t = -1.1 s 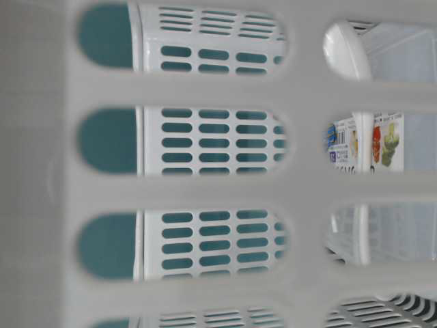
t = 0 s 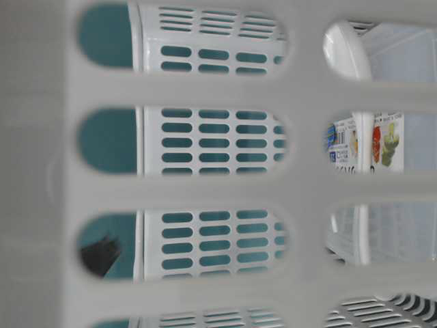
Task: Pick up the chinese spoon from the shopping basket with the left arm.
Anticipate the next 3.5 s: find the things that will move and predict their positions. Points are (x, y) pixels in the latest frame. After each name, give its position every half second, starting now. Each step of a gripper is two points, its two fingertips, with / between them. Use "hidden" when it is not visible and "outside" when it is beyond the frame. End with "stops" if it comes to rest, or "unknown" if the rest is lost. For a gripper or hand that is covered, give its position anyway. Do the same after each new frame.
white chinese spoon: (354, 123) (354, 123) (355, 122) (357, 122) hidden hidden hidden (70, 124)
black robot gripper: (117, 242)/(108, 237) (226, 183)/(217, 178) (348, 157)/(339, 150) (360, 156)/(353, 148) (246, 151)/(241, 143) (131, 146)/(129, 137) (88, 143)/(87, 133) (93, 142)/(92, 132)

